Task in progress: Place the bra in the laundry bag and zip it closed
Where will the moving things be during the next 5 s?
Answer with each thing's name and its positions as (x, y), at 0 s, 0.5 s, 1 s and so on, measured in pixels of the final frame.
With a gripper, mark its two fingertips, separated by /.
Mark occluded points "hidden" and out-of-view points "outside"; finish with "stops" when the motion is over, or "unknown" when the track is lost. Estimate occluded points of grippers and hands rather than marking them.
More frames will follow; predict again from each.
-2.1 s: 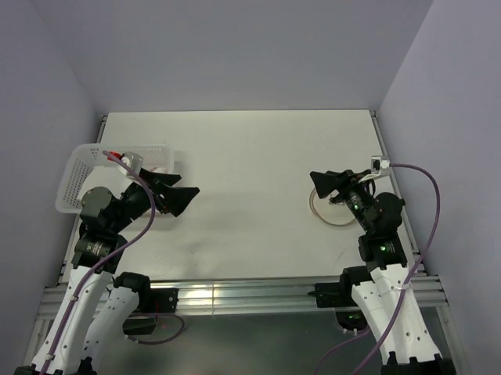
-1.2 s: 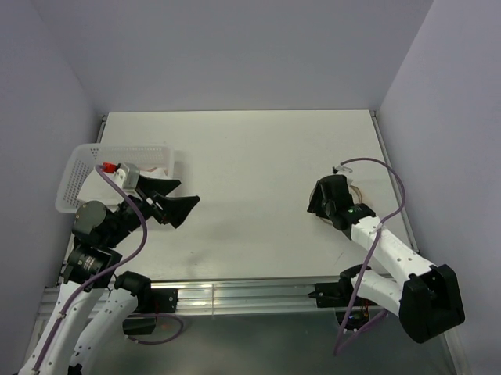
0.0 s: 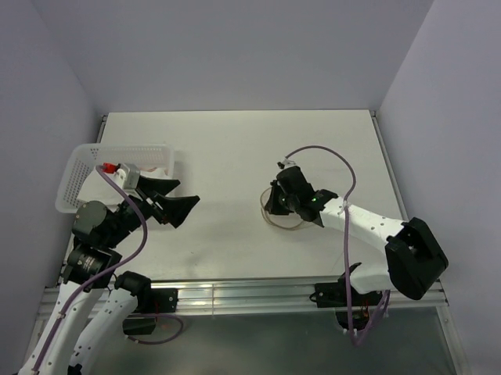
round white mesh laundry bag: (284, 206) (270, 197) (259, 191) (262, 197) (262, 196) (261, 194) (258, 202) (258, 203) (258, 203) (258, 199) (254, 191)
robot's left gripper: (179, 181)/(198, 195) (184, 180)/(203, 189) (204, 205)/(222, 203) (225, 205)/(236, 202) (237, 196)/(237, 196) (232, 200)/(232, 200) (232, 199)/(232, 199) (234, 192)/(234, 192) stops
robot's right gripper: (267, 207)/(267, 207) (257, 176)/(257, 176) (273, 168)/(273, 168) (273, 173)/(273, 173) (277, 173)/(277, 173) (301, 165)/(301, 165) (315, 175)/(315, 175) (280, 194)/(299, 191) (260, 230)/(280, 221) (252, 233)/(271, 222) (262, 210)/(262, 210)

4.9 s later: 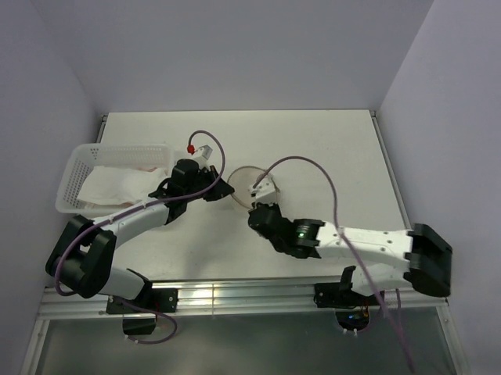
round white mesh laundry bag: (254, 191) (252, 188) (255, 193) (255, 203) (260, 196) (259, 191) stops
robot's left gripper: (233, 190)/(233, 190) (229, 199)/(229, 199) (223, 201)/(223, 201) (224, 198)/(224, 198) (226, 195)/(226, 195) (214, 182)/(234, 181) (161, 172)/(179, 163) (122, 195)/(135, 179) (129, 190)/(136, 180) (131, 184)/(131, 184) (118, 165)/(118, 165)
robot's right gripper: (261, 213)/(261, 213) (274, 190)/(274, 190) (284, 197)/(284, 197) (290, 211)/(290, 211) (301, 186)/(321, 190) (282, 194)/(300, 194) (277, 194)/(294, 193) (272, 197)/(289, 196) (267, 204)/(283, 201) stops

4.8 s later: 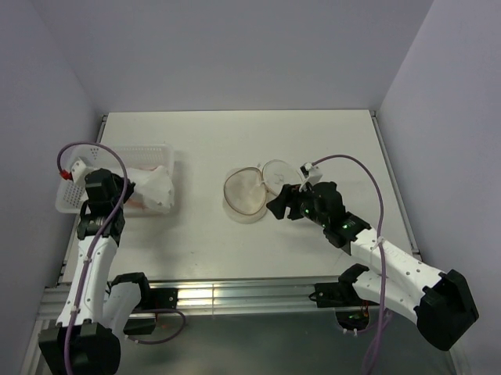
white bra: (132, 187) (138, 191) (142, 193) (143, 194) (143, 194) (143, 194) (143, 193) (143, 186) (144, 172) (151, 168) (165, 169)
robot's left gripper: (126, 179)/(126, 179) (118, 158)/(118, 158) (124, 149)/(124, 149) (143, 209)/(156, 197) (151, 217)/(160, 205) (152, 213)/(158, 205) (154, 209)/(154, 209) (144, 179)/(144, 179) (138, 148)/(138, 148) (147, 131)/(147, 131) (151, 133)/(155, 133)
robot's right gripper: (267, 204)/(283, 201) (247, 199)/(265, 189) (191, 193)/(204, 170) (188, 201)/(204, 184) (195, 203)/(210, 187) (196, 201)/(213, 185) (197, 199)/(214, 184) (193, 200)/(209, 180) (169, 164)/(183, 135) (156, 152)/(167, 119) (168, 149)/(168, 149)

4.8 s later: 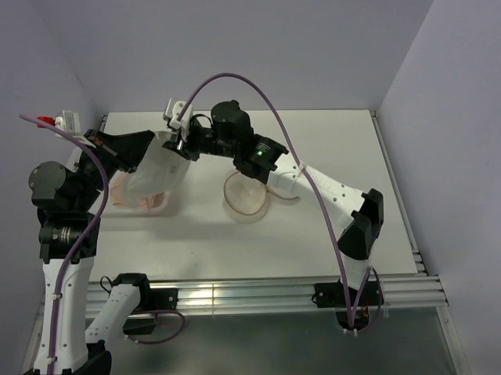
white bra: (156, 167) (186, 172) (214, 186) (220, 193) (219, 197) (225, 196) (223, 207) (220, 218) (218, 219) (221, 217) (233, 197)
robot's left gripper: (151, 131)/(151, 131) (151, 139)/(170, 150) (178, 165)/(189, 186) (219, 186)/(227, 200) (224, 178)/(224, 178) (221, 164)/(221, 164) (221, 172)/(221, 172) (225, 194)/(225, 194) (225, 199)/(225, 199) (213, 188)/(223, 204) (173, 170)/(192, 178)
robot's right gripper: (161, 146)/(163, 139) (193, 143)/(193, 143) (235, 156)/(235, 156) (234, 160)/(234, 160) (240, 170)/(242, 162) (249, 223)/(255, 193) (243, 210)/(253, 178) (234, 214)/(238, 182) (234, 225)/(233, 208) (233, 217)/(233, 214) (238, 203)/(239, 200)

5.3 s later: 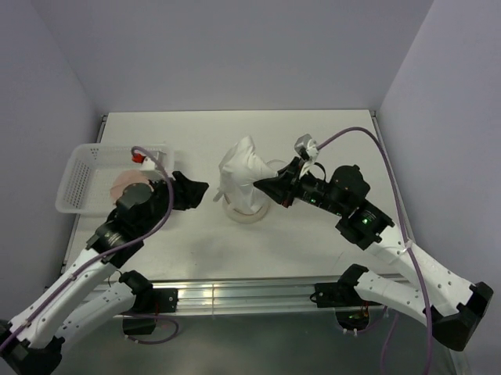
round white mesh laundry bag: (259, 191) (259, 191) (259, 190) (257, 189) (257, 192) (257, 194) (263, 197) (267, 188) (268, 183) (268, 186) (259, 187)
white bra: (245, 175) (264, 166) (259, 170) (257, 178) (254, 189) (250, 199) (251, 202) (251, 197) (252, 195) stops
robot's left gripper: (192, 183)/(206, 183) (212, 187)/(222, 185) (225, 191)/(225, 191) (233, 184)/(233, 184) (239, 183)/(239, 183) (237, 186)/(237, 186) (237, 189)/(237, 189) (242, 197)/(242, 197) (245, 199)/(245, 199) (243, 199)/(243, 199) (241, 201)/(241, 201)
robot's right gripper: (255, 181)/(256, 179) (268, 174)/(270, 172) (262, 175)/(263, 174) (259, 181)/(260, 180) (252, 195)/(254, 194) (245, 207)/(247, 206) (242, 203)/(243, 202) (250, 192)/(252, 192) (249, 187)/(251, 187) (250, 188)/(265, 191) (264, 189)/(281, 190)

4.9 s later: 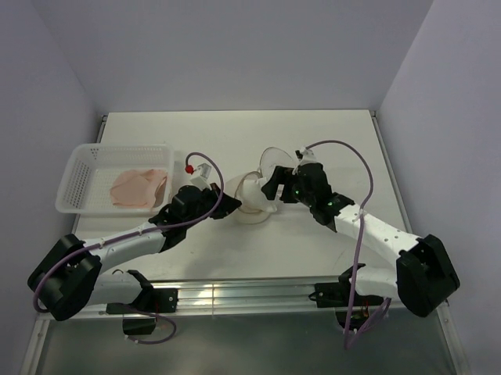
round white mesh laundry bag: (259, 187) (256, 187) (251, 185) (251, 188) (252, 189) (252, 189) (252, 188) (254, 188) (276, 181) (277, 194) (277, 207)
white bra: (257, 195) (253, 197) (250, 195) (248, 199) (250, 202) (251, 202) (252, 202) (253, 203) (263, 194) (266, 207) (269, 227)
robot's left gripper: (240, 202)/(240, 202) (242, 201)/(242, 201) (243, 203)/(243, 203) (241, 207)/(241, 207) (240, 208)/(240, 208) (239, 207)/(239, 207) (238, 207)/(238, 207) (238, 207)/(238, 207) (239, 199)/(239, 199) (236, 196)/(238, 196) (227, 211)/(232, 211)
robot's right gripper: (263, 189)/(283, 190) (255, 199)/(256, 199) (250, 184)/(250, 184) (245, 206)/(247, 206) (246, 202)/(265, 201) (277, 181)/(294, 185) (277, 175)/(292, 179) (290, 179)/(290, 179) (328, 158)/(328, 158) (321, 169)/(321, 169) (302, 186)/(302, 186)

